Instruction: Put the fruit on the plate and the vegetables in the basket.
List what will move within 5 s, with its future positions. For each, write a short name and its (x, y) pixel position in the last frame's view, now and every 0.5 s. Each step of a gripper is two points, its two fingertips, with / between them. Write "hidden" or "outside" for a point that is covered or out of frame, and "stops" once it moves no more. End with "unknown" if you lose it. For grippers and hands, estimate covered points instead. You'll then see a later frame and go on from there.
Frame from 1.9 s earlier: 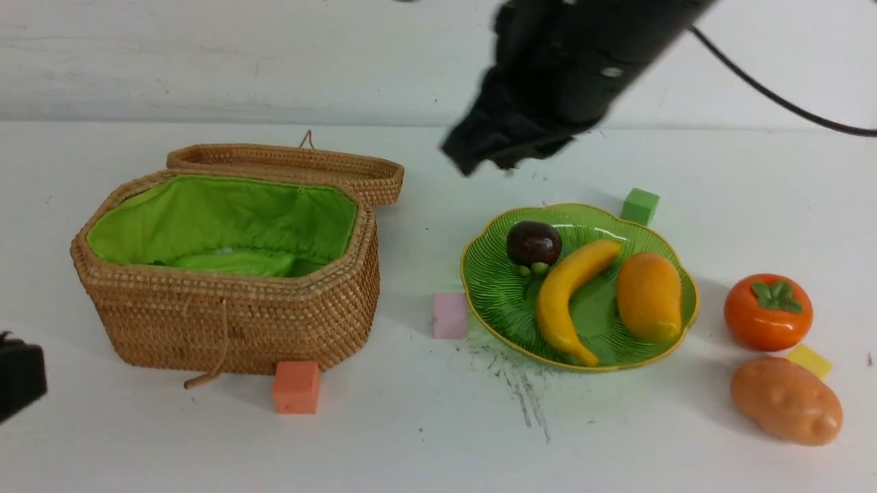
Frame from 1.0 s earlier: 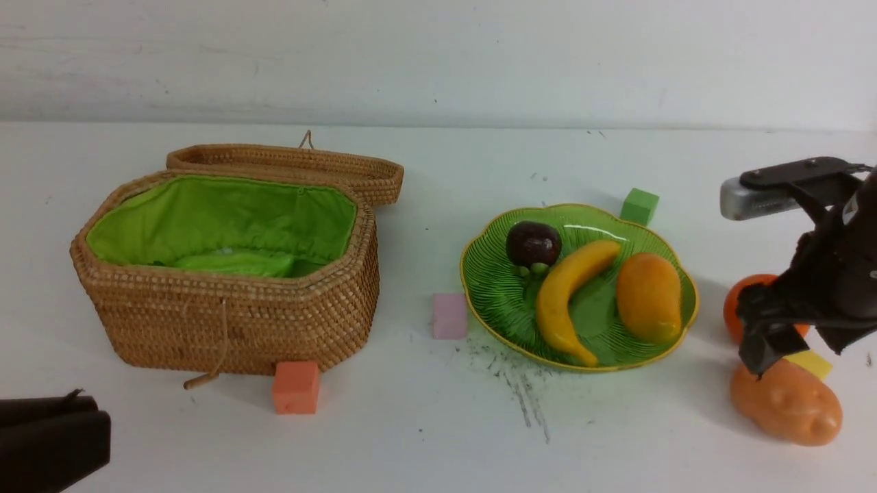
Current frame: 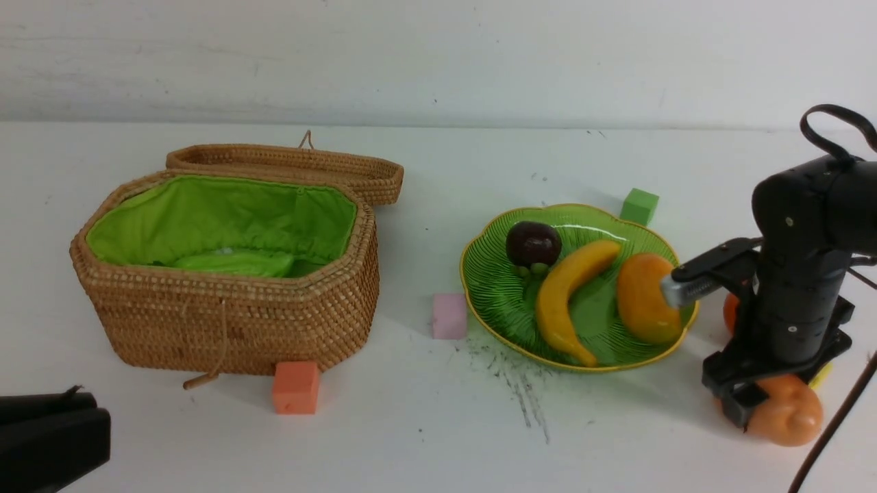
brown potato: (770, 404) (759, 430) (696, 333) (532, 226) (337, 167) (319, 203) (301, 240) (293, 255) stops
orange persimmon: (767, 312) (767, 312) (767, 312) (767, 312) (767, 312) (767, 312) (767, 312) (767, 312) (767, 312) (756, 305) (743, 300)
robot's left gripper: (94, 420)/(101, 430) (94, 420)/(102, 430) (94, 418)/(102, 428) (32, 339)/(44, 347) outside outside outside (84, 365)/(96, 377) (108, 416)/(118, 435) (109, 438)/(119, 459) (109, 442)/(119, 463)
robot's right gripper: (732, 422)/(786, 386) (726, 442)/(782, 413) (706, 315)/(778, 305) (514, 225)/(576, 204) (235, 172)/(296, 137) (210, 216)/(268, 165) (292, 141)/(334, 104) (742, 139)/(744, 139) (809, 264)/(872, 291) (760, 288)/(820, 321) (730, 285)/(770, 313)

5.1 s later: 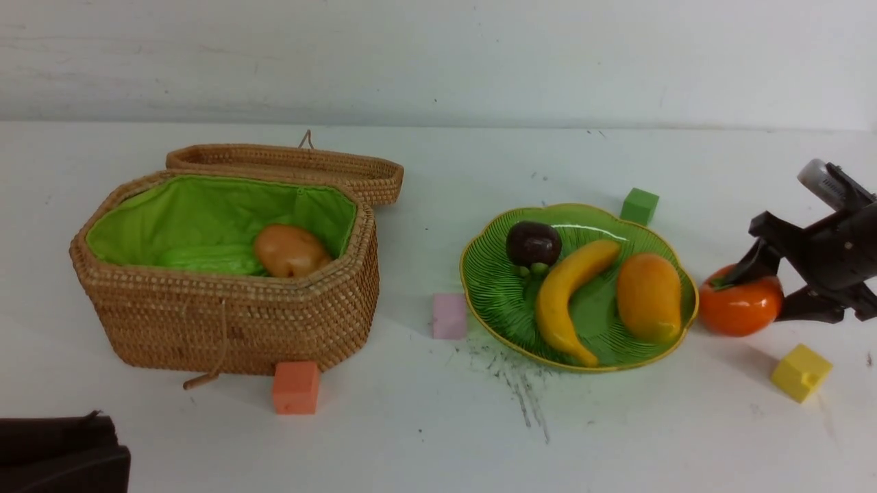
orange persimmon: (740, 300) (758, 277) (618, 217) (527, 256) (507, 288) (522, 288) stops
robot's left gripper: (109, 442)/(119, 463) (109, 442)/(119, 463) (38, 311)/(54, 325) outside/(2, 300) outside/(2, 302) outside/(13, 312) outside outside outside stops
robot's right gripper: (729, 284)/(768, 313) (744, 264)/(785, 290) (635, 178)/(681, 194) (526, 234)/(571, 235) (536, 219)/(592, 217) (753, 145)/(763, 143) outside outside outside outside outside

